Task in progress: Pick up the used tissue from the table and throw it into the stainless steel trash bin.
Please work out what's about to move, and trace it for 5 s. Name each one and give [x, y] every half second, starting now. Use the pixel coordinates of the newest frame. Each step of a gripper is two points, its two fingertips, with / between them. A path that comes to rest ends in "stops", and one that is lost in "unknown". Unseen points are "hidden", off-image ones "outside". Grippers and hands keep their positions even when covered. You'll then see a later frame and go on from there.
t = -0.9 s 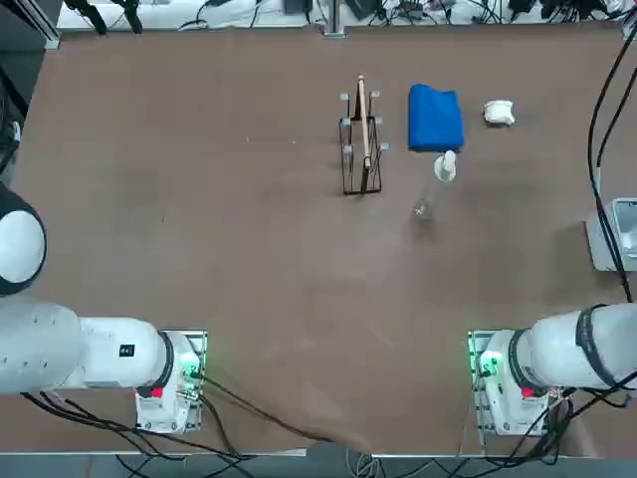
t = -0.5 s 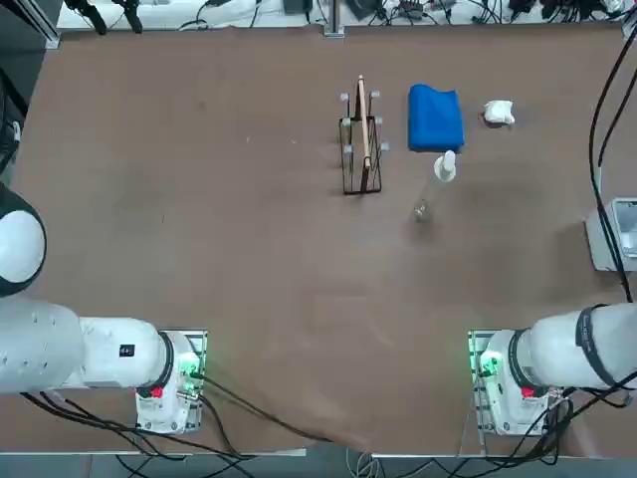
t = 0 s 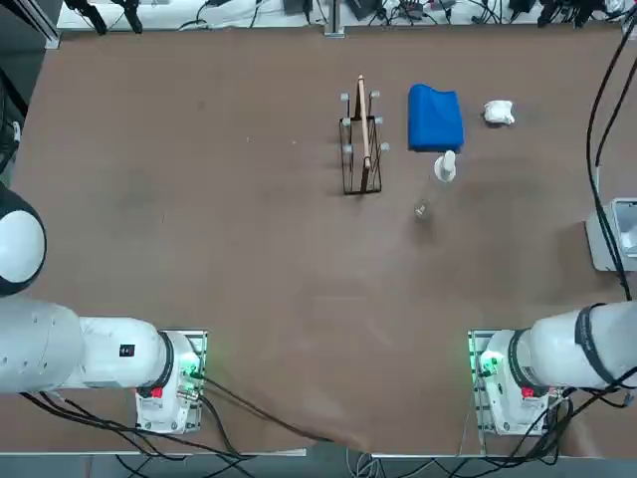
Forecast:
crumpled white tissue: [499, 113] [499, 113] [499, 113] [499, 113] [499, 113] [499, 113] [501, 113] [506, 113] [553, 101] [611, 120] hidden
right gripper: [540, 26]/[578, 26] [521, 51]/[552, 48] [521, 75]/[544, 63] [504, 94]/[522, 79] [498, 107]/[512, 91] [492, 118]/[503, 101] [490, 122]/[498, 107] [492, 119]/[498, 112] [535, 107]/[541, 100] [593, 124]/[599, 118] outside

